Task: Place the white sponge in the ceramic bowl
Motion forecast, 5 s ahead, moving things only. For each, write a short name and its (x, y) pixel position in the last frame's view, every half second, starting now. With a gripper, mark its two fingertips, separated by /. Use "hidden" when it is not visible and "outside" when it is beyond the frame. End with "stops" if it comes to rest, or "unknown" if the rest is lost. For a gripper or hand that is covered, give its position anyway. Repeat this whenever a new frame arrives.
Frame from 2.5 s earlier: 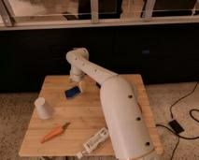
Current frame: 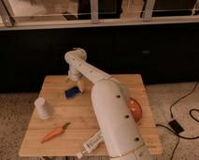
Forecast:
blue and white sponge: (73, 93) (73, 92) (73, 90) (73, 89) (73, 88) (72, 87) (77, 87) (82, 88) (86, 89) (91, 90) (96, 91)
robot's right gripper: (81, 94)/(67, 85) (80, 95)/(67, 87) (76, 98)/(66, 92) (73, 97)/(69, 94) (72, 94)/(68, 91) (72, 91)/(68, 88) (74, 87)/(70, 84) (77, 85)/(73, 81) (80, 83)/(76, 80) (84, 83)/(80, 80) (92, 85)/(88, 81)

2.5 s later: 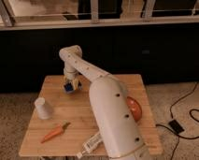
blue and white sponge: (72, 87) (77, 87) (82, 88) (86, 89) (91, 90) (96, 91) (100, 92) (105, 93) (110, 94) (114, 95) (119, 96)
robot's right gripper: (72, 91)/(68, 88) (74, 87)/(70, 84) (77, 85)/(73, 81) (80, 83)/(76, 80) (84, 83)/(80, 80) (92, 85)/(88, 81) (97, 88)/(93, 83) (103, 91)/(99, 86) (108, 94)/(105, 89) (113, 97)/(109, 92) (117, 100)/(113, 95)

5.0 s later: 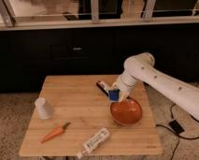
blue and white sponge: (119, 96) (119, 96) (120, 97) (120, 97) (120, 98) (120, 98) (121, 99) (121, 99) (121, 100) stops
robot's right gripper: (117, 100)/(113, 95) (118, 102)/(114, 97) (119, 103)/(116, 97) (120, 104)/(116, 98) stops

